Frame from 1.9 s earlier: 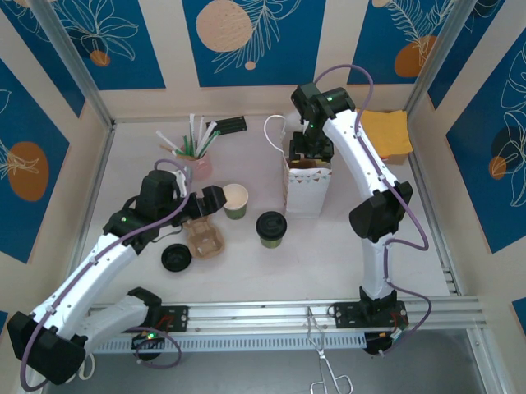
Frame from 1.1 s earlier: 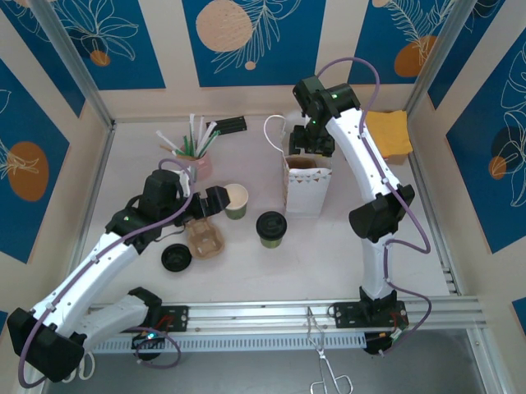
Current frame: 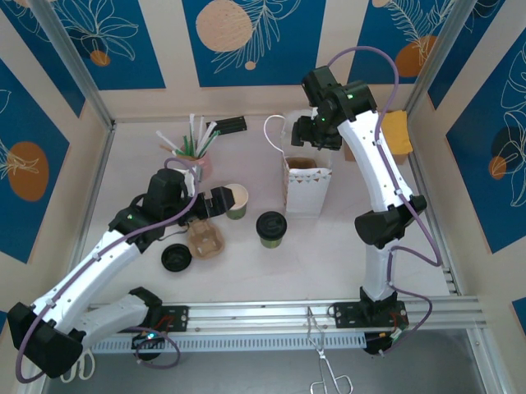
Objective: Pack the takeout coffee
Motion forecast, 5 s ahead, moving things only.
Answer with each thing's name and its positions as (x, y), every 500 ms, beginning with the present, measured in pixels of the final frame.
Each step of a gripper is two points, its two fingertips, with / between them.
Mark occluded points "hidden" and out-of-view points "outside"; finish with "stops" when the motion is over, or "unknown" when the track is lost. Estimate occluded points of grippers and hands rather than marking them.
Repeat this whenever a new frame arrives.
robot's left gripper: (210, 205)/(233, 198) (210, 204)/(234, 197) (214, 201)/(238, 195) (216, 199)/(241, 194) (208, 199)/(235, 194) (187, 219)/(214, 213) (184, 232)/(210, 224) (185, 235)/(210, 227) (186, 236)/(212, 228) stops
robot's right gripper: (301, 143)/(324, 145) (301, 143)/(324, 145) (300, 140)/(326, 143) (298, 137)/(332, 141) (290, 140)/(326, 142) (252, 192)/(286, 182) (256, 223)/(285, 215) (255, 222)/(280, 211) (259, 229)/(281, 213) stops

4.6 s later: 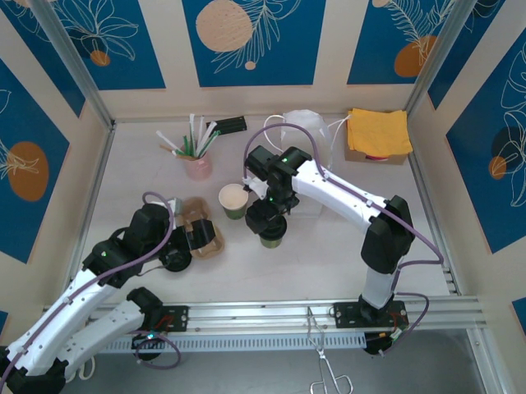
green coffee cup with black lid: (271, 229) (271, 229) (271, 229) (271, 229) (271, 230) (272, 232) (273, 235) (273, 236) stops
robot's right gripper: (259, 228)/(280, 211) (262, 228)/(282, 212) (262, 230)/(282, 214) (263, 231)/(282, 214) (263, 232)/(282, 214) (263, 235)/(280, 218) (264, 235)/(282, 222) (263, 235)/(285, 225) stops

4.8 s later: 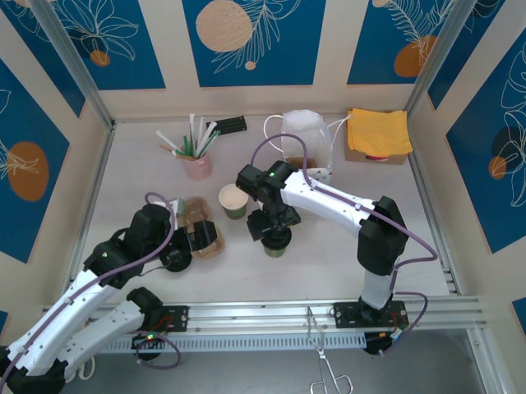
green coffee cup with black lid: (275, 239) (275, 239) (275, 239) (275, 239) (275, 239) (276, 239) (276, 239) (281, 231) (285, 223) (300, 192) (308, 168)
robot's left gripper: (190, 236)/(215, 230) (190, 236)/(215, 230) (192, 236)/(217, 230) (197, 236)/(221, 231) (198, 237)/(222, 232) (198, 237)/(222, 232) (198, 237)/(222, 232) (199, 235)/(223, 230) (206, 231)/(230, 227) (212, 225)/(237, 221) (217, 222)/(241, 219)
robot's right gripper: (263, 236)/(287, 225) (263, 234)/(287, 224) (265, 237)/(288, 227) (265, 239)/(288, 228) (266, 240)/(289, 229) (266, 240)/(289, 229) (268, 239)/(288, 230) (270, 237)/(290, 229) (279, 224)/(301, 217) (295, 197)/(321, 193) (316, 158)/(341, 160)

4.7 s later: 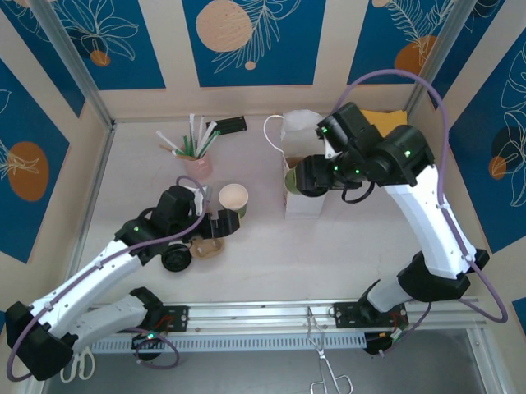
green coffee cup with black lid: (306, 180) (310, 160) (314, 141) (305, 144) (304, 154) (303, 163) (303, 172) (307, 180) (309, 185) stops
white paper bag with handles: (306, 165) (306, 165) (306, 165) (306, 165) (306, 165) (304, 171) (303, 177) (306, 184) (307, 188) stops
robot's left gripper: (214, 225)/(238, 221) (218, 221)/(241, 218) (219, 220)/(242, 218) (219, 220)/(243, 220) (219, 221)/(243, 222) (220, 222)/(244, 222) (222, 222)/(246, 222) (225, 222)/(249, 222) (226, 220)/(250, 220) stops
robot's right gripper: (304, 178)/(330, 177) (317, 149)/(342, 152) (311, 137)/(335, 140) (299, 139)/(322, 142) (297, 150)/(319, 152) (291, 168)/(313, 168) (299, 186)/(322, 185) (305, 195)/(329, 194) (302, 193)/(324, 191) stops

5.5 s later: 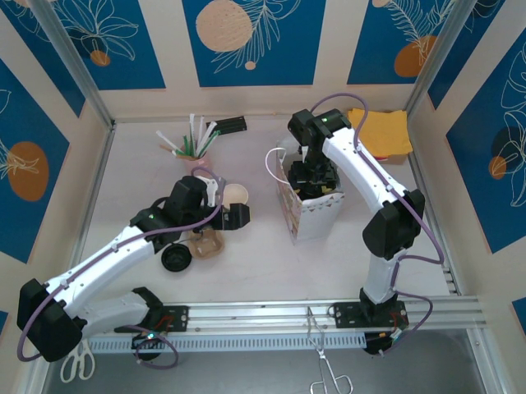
robot's right gripper: (300, 192)/(322, 190) (301, 197)/(323, 195) (301, 199)/(323, 197) (302, 201)/(324, 199) (302, 201)/(324, 199) (299, 202)/(321, 199) (299, 202)/(321, 198) (300, 203)/(322, 198) stops

